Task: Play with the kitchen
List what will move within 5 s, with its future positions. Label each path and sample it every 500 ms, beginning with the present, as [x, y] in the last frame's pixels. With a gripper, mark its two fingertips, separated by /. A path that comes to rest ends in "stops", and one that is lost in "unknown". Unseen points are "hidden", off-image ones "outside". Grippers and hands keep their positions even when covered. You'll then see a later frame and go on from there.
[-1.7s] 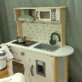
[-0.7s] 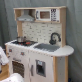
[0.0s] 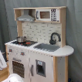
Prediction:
white robot gripper: [5, 53]/[8, 61] [5, 54]/[8, 62] [6, 55]/[8, 63] [7, 56]/[9, 64] [8, 57]/[11, 65] [10, 58]/[12, 66] [13, 59]/[15, 67] [16, 59]/[17, 67] [18, 58]/[19, 66] [19, 58]/[20, 65] [20, 59]/[20, 66]

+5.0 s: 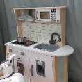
white toy oven door with window: [18, 70] [17, 70] [15, 70] [14, 71] [13, 71] [12, 71] stops
white robot gripper: [20, 59]/[20, 66] [17, 60]/[18, 65] [15, 62]/[15, 63] [13, 62]/[13, 64] [11, 61]/[11, 65] [8, 60]/[9, 66] [4, 57]/[6, 66] [1, 55]/[3, 63] [0, 53]/[2, 61] [0, 51]/[2, 59] [0, 48]/[2, 56]

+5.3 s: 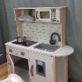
white robot gripper: [0, 46]/[2, 54] [0, 44]/[2, 52] [0, 41]/[2, 50] [0, 39]/[2, 48] [0, 38]/[2, 47] [1, 38]/[3, 48] [2, 39]/[4, 48] [5, 41]/[6, 50] [8, 44]/[9, 52] [10, 47]/[11, 54] [13, 50]/[14, 55]

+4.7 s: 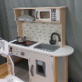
white robot gripper: [11, 48]/[12, 54] [14, 50]/[14, 56] [16, 52]/[17, 57] [17, 53]/[18, 58] [17, 56]/[18, 61] [18, 58]/[19, 63] [19, 59]/[19, 64] [19, 59]/[20, 64] [19, 60]/[20, 64] [18, 60]/[19, 64] [16, 60]/[17, 65]

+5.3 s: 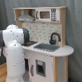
white toy oven door with window: hidden hidden [6, 71] [4, 71] [4, 71] [4, 71] [4, 71] [4, 71] [4, 71] [4, 71] hidden
white robot gripper: [14, 60]/[15, 66] [10, 60]/[11, 67] [6, 60]/[7, 67] [3, 60]/[4, 68] [1, 61]/[2, 68] [0, 61]/[2, 68] [1, 61]/[2, 68] [4, 61]/[4, 67] [8, 60]/[7, 66] [11, 58]/[9, 64] [11, 56]/[9, 63]

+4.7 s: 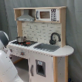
white robot gripper: [11, 58]/[9, 64] [11, 56]/[9, 62] [10, 53]/[8, 60] [9, 51]/[7, 58] [8, 48]/[6, 55] [6, 46]/[6, 53] [4, 44]/[4, 50] [3, 40]/[5, 46] [2, 37]/[5, 43] [5, 34]/[7, 41] [8, 31]/[9, 39]

